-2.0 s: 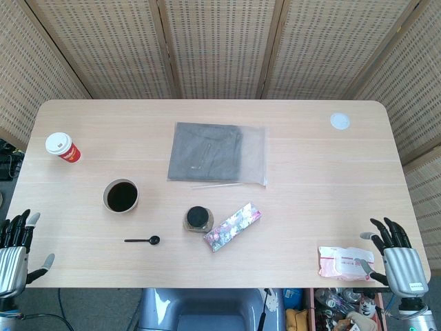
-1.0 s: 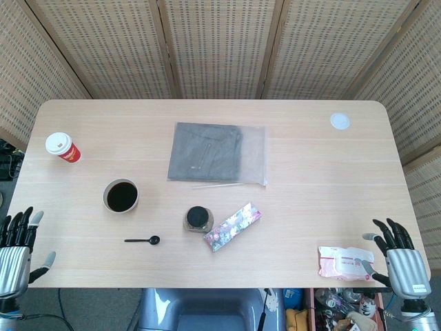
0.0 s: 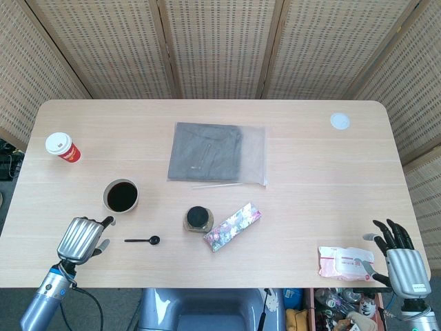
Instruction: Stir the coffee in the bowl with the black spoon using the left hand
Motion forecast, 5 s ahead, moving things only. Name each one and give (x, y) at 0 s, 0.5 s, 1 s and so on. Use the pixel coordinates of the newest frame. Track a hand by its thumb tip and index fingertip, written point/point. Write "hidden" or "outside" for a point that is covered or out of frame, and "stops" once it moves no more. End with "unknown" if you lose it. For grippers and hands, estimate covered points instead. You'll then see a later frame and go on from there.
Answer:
black spoon: (142, 240) (142, 240) (142, 240) (142, 240) (142, 240) (142, 240) (142, 240) (142, 240) (141, 242) (138, 243) (133, 239)
left robot hand: (108, 240)/(114, 221) (122, 238)/(128, 223) (127, 241)/(134, 228) (130, 243)/(136, 232) (131, 243)/(136, 234) (131, 243)/(136, 234) (131, 243)/(136, 235) (131, 243)/(135, 235) (131, 243)/(134, 235) (128, 243)/(131, 235) (122, 239)/(125, 231)
right robot hand: (363, 261)/(364, 237) (365, 262)/(365, 238) (367, 263)/(367, 239) (369, 264)/(369, 239) (371, 265)/(372, 240) (373, 265)/(373, 241) stops

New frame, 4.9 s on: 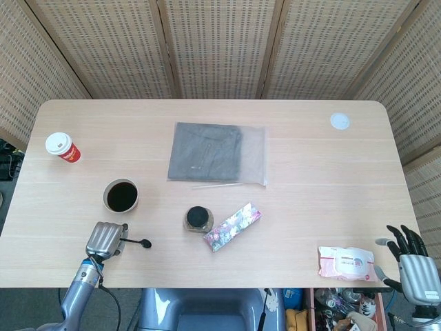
black spoon: (134, 241) (127, 230) (117, 212) (114, 199) (118, 194) (126, 192) (123, 188) (120, 195) (127, 191) (119, 190) (126, 192)
left robot hand: (123, 242)/(127, 234) (114, 229)/(118, 220) (108, 211)/(111, 202) (107, 197)/(111, 189) (113, 192)/(118, 185) (125, 189)/(130, 181) (121, 185)/(125, 177) (116, 193)/(121, 185) (127, 187)/(132, 179) (117, 186)/(122, 179) (125, 189)/(130, 181)
right robot hand: (376, 266)/(376, 241) (374, 266)/(375, 241) (373, 267)/(374, 241) (374, 267)/(375, 242) (378, 268)/(378, 243) (381, 268)/(382, 244) (381, 268)/(383, 243) (378, 268)/(379, 243) (381, 268)/(383, 244) stops

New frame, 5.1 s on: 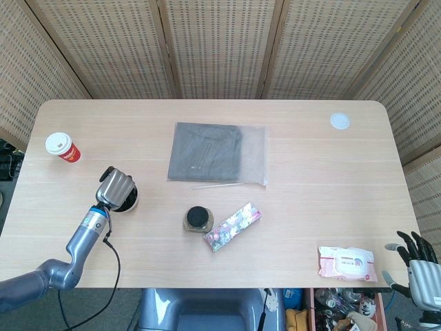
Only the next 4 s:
black spoon: (127, 193) (123, 189) (118, 192) (122, 194) (121, 192) (116, 191) stops
left robot hand: (127, 190)/(132, 182) (121, 185)/(125, 178) (114, 190)/(118, 182) (118, 191)/(123, 183) (116, 190)/(121, 183) (108, 189)/(113, 180) (93, 197)/(98, 182) (74, 221)/(76, 188) (67, 233)/(60, 194)
right robot hand: (383, 271)/(385, 246) (383, 271)/(385, 246) (382, 270)/(384, 246) (384, 271)/(387, 247) (384, 270)/(386, 246) (382, 269)/(384, 245) (381, 268)/(383, 244) (376, 266)/(377, 241) (373, 265)/(373, 240)

